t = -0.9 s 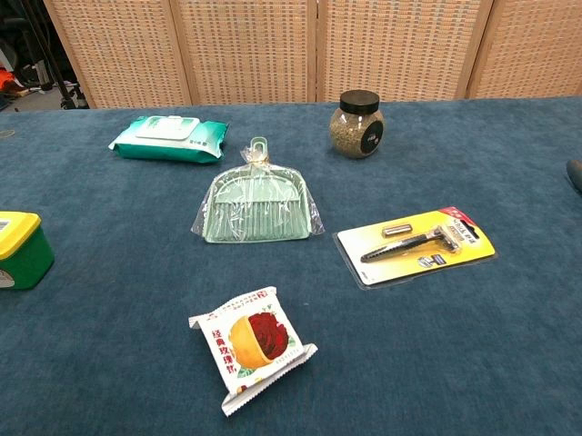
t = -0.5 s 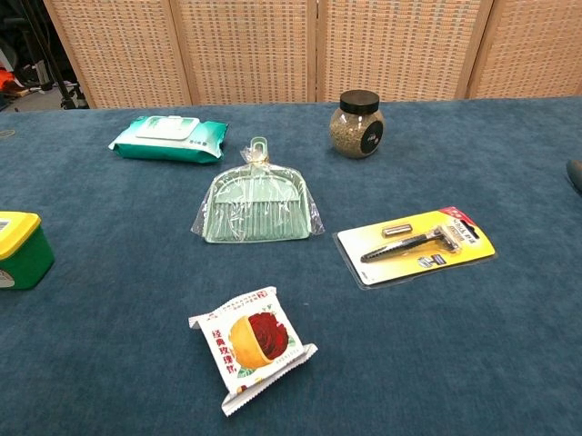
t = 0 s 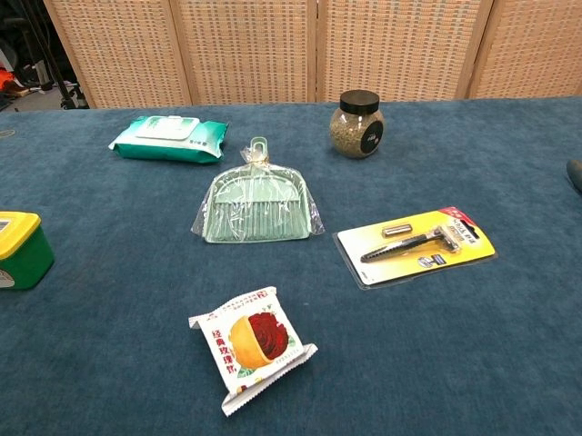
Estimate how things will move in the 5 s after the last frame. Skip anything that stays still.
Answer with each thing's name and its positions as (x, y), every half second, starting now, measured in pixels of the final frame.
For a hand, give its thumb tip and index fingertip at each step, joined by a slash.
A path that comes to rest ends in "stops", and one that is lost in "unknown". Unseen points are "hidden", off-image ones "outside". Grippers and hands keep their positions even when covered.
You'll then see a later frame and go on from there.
green box with yellow lid: (11, 250) (11, 250) (8, 245) (1, 229) (1, 274) (3, 277) (4, 277) (4, 277) (3, 265) (2, 245) (1, 268)
left robot hand: outside (0, 227)/(13, 193) outside outside outside (0, 200)/(12, 160) outside outside outside outside outside

